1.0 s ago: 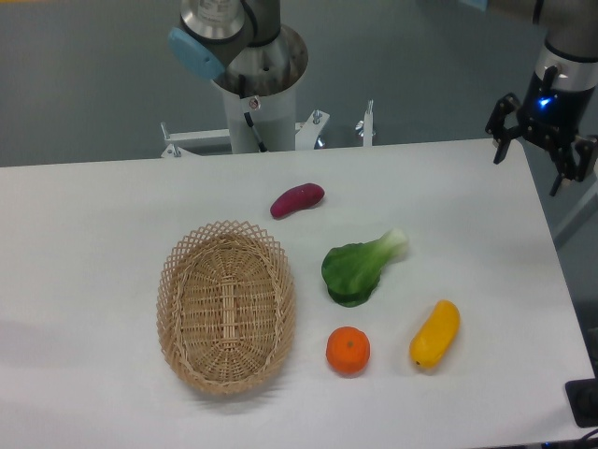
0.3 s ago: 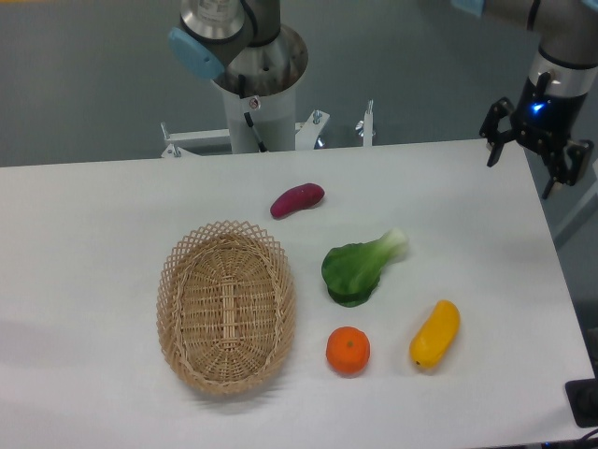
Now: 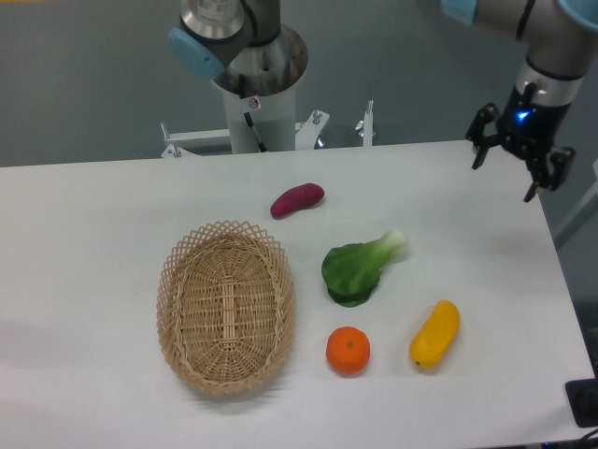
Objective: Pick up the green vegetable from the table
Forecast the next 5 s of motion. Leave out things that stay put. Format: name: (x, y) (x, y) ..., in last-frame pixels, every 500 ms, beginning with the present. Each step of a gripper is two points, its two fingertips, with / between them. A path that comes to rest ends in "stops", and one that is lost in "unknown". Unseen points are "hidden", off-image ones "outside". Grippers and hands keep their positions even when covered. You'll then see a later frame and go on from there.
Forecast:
green bok choy: (361, 268) (361, 268) (361, 268) (361, 268) (361, 268) (361, 268) (362, 269) (364, 270) (379, 271) (406, 272) (435, 273)
gripper: (526, 198)/(479, 168) (484, 223)/(440, 198) (435, 246)/(396, 218) (411, 252)/(377, 221) (407, 253)/(374, 222) (402, 258)/(372, 228) (399, 256)/(378, 236) (398, 253)/(385, 242) (416, 251)/(403, 240) (442, 254)/(426, 244) (470, 256)/(448, 248)

